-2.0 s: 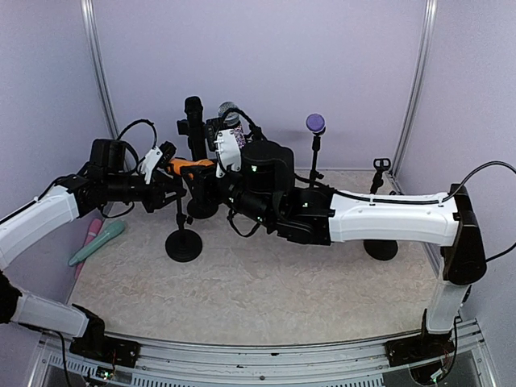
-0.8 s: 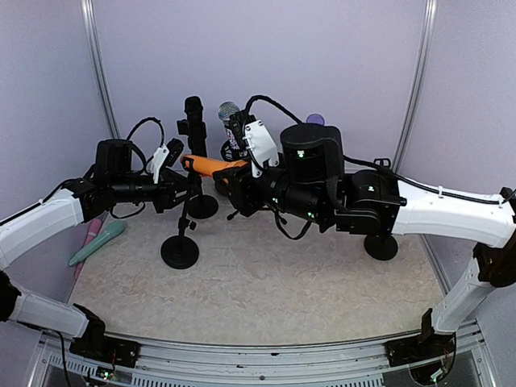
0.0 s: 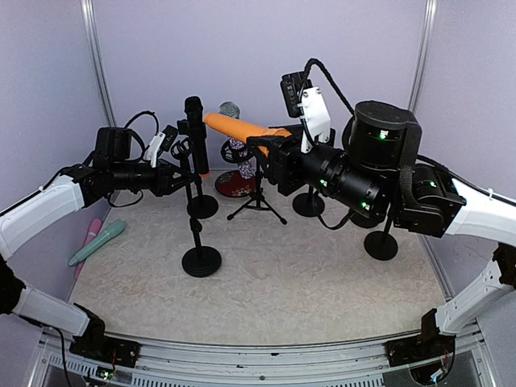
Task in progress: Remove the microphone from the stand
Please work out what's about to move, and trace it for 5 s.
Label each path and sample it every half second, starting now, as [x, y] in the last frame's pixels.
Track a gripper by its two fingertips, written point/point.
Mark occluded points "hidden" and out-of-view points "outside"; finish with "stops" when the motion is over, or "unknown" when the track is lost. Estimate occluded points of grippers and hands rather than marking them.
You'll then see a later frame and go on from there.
orange microphone: [248, 132] [253, 132] [228, 149] [185, 192] [162, 204] [150, 220] [115, 253] [106, 260] stops
black round-base stand with ring clip: [196, 226] [203, 234] [205, 244] [205, 244] [205, 244] [205, 244] [205, 244] [205, 244] [215, 242] [244, 233] [309, 219]
robot's left gripper: [189, 174]/[193, 177] [199, 178]/[208, 192] [172, 175]/[179, 208] [162, 173]/[166, 207] [164, 197]/[162, 221] [152, 214]/[152, 226] [112, 254]/[115, 263] [99, 257]/[107, 271] [99, 222]/[114, 244] [93, 185]/[112, 199] [92, 180]/[111, 191]
robot's right gripper: [249, 140]/[269, 132] [252, 138]/[272, 130] [229, 152]/[247, 144] [189, 193]/[203, 185] [165, 204]/[177, 195] [180, 204]/[203, 190] [197, 187]/[225, 171] [185, 215]/[208, 195] [192, 212]/[200, 204] [228, 201]/[235, 195] [317, 181]/[326, 177]

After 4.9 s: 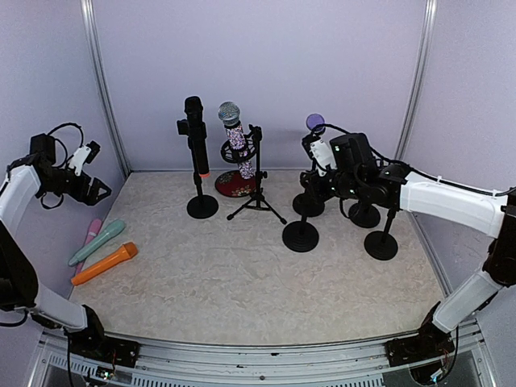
black round-base stand with ring clip: [303, 219] [338, 219] [346, 217] [346, 217] [346, 217] [346, 217] [346, 217] [346, 217] [346, 217] [346, 217] hidden
purple microphone: [315, 124] [315, 124] [315, 124] [315, 124] hidden hidden hidden hidden hidden hidden [268, 182]
black round-base stand with open clip: [311, 181] [311, 181] [311, 181] [311, 181] [311, 181] [311, 181] [309, 182] [300, 191] [291, 205] [291, 223] [265, 250]
glittery microphone with silver head: [236, 139] [236, 139] [236, 139] [236, 139] [236, 139] [236, 139] [236, 139] [233, 140] [227, 143] stops
robot's left gripper: [91, 181]/[110, 192] [104, 186]/[122, 196] [114, 187]/[133, 199] [117, 185]/[135, 197] [118, 186]/[135, 198] [119, 186]/[137, 198] [123, 185]/[140, 198] stops
robot's right gripper: [303, 182]/[311, 178] [340, 180]/[349, 177] [343, 173]/[366, 167] [315, 125]/[350, 116] [303, 137]/[334, 120] [304, 132]/[325, 120] [309, 128]/[323, 120] [300, 133]/[316, 124] [287, 146]/[304, 135] [315, 152]/[333, 141] [281, 174]/[300, 160]

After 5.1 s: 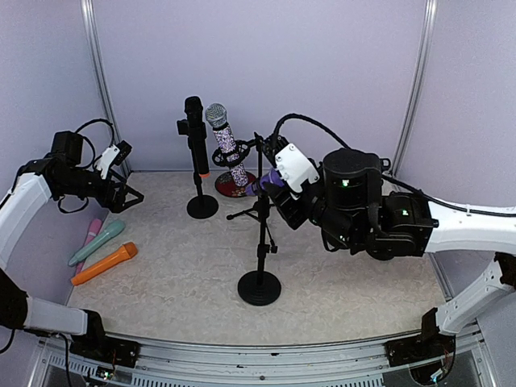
purple microphone: [268, 182] [217, 179] [183, 165] [179, 170] [182, 171] [193, 174] [203, 182] [214, 182] [216, 159] [191, 183] [167, 207]
black round-base stand with open clip: [261, 255] [240, 257] [197, 234] [192, 234] [194, 235] [201, 237] [209, 235] stops
robot's left gripper: [126, 183]/[142, 198] [129, 186]/[143, 201] [145, 185]/[155, 199] [168, 190]/[174, 197] [182, 196]/[184, 199] [188, 193]/[190, 196] [198, 196]/[200, 199] [200, 192]/[202, 195] [195, 195]/[202, 212] [151, 179]/[158, 206] [154, 199]/[152, 232]
robot's right gripper: [266, 182]/[285, 166] [201, 179]/[218, 161] [163, 164]/[179, 146] [163, 174]/[179, 158] [164, 173]/[180, 158] [178, 178]/[194, 162] [192, 192]/[208, 175] [199, 194]/[219, 175] [217, 158]/[247, 141] [197, 181]/[220, 163] [155, 209]/[173, 192]

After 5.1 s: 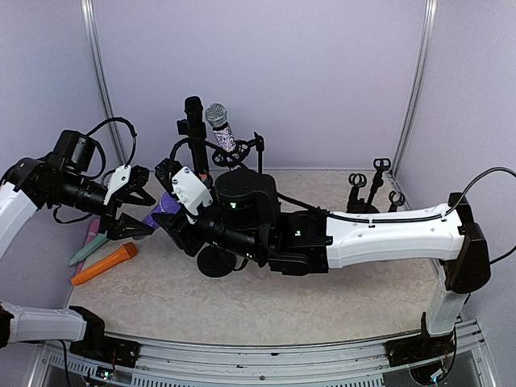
purple microphone: [161, 212] [155, 211] [138, 251] [122, 268] stops
robot's left gripper: [154, 203]/[152, 231] [158, 221]/[156, 233] [131, 260]/[133, 270] [114, 273]/[118, 283] [115, 241]/[124, 265] [126, 218]/[135, 242] [136, 220]/[144, 245] [139, 218]/[146, 243] stops
robot's right gripper: [154, 215]/[171, 198] [148, 211]/[164, 195] [188, 217]/[212, 196] [228, 216]/[245, 209] [222, 233]/[234, 236] [218, 226]/[225, 233] [216, 229]/[220, 233] [216, 231]/[217, 233] [210, 235]/[212, 235] [219, 236]/[221, 234] [217, 235]/[237, 219]

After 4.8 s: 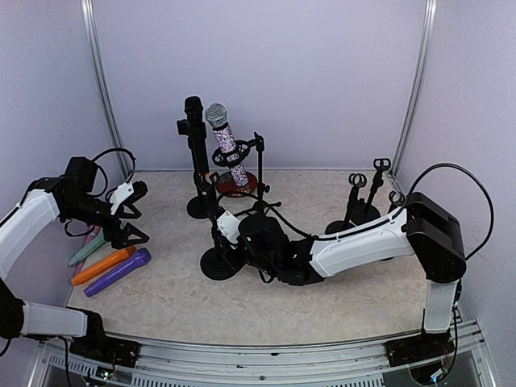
black round-base stand with open clip: [216, 236] [216, 237] [216, 237] [216, 237] [216, 237] [217, 238] [219, 241] [220, 247] [221, 248] [221, 248] [233, 247]
robot's right gripper: [221, 237]/[226, 232] [226, 225]/[245, 216] [220, 234]/[232, 239] [215, 231]/[221, 240] [217, 232]/[220, 236] [215, 236]/[221, 236] [217, 238]/[224, 234] [217, 232]/[241, 217] [220, 217]/[248, 205] [193, 217]/[219, 201] [215, 216]/[230, 204]

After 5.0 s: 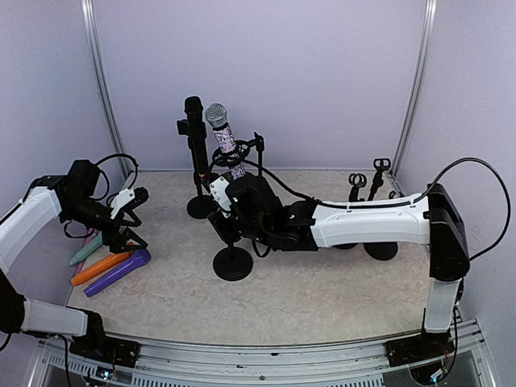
black round-base stand with open clip: [230, 248] [290, 243] [339, 241] [357, 238] [357, 236] [345, 218] [322, 240] [322, 240] [322, 240] [322, 240] [356, 244]
robot's left gripper: [140, 224]/[146, 246] [140, 222]/[145, 244] [140, 220]/[145, 242] [140, 219]/[145, 242] [141, 199]/[152, 220] [167, 148]/[179, 156] [173, 162]/[183, 170] [166, 163]/[175, 172] [152, 166]/[162, 176] [147, 169]/[156, 181] [147, 170]/[157, 182]
robot's right gripper: [211, 216]/[226, 204] [283, 208]/[297, 198] [341, 200]/[356, 195] [363, 193]/[379, 191] [361, 193]/[393, 189] [349, 166]/[382, 163] [339, 190]/[370, 183] [328, 177]/[361, 170] [261, 255]/[285, 240] [289, 256]/[298, 252] [326, 259]/[334, 258]

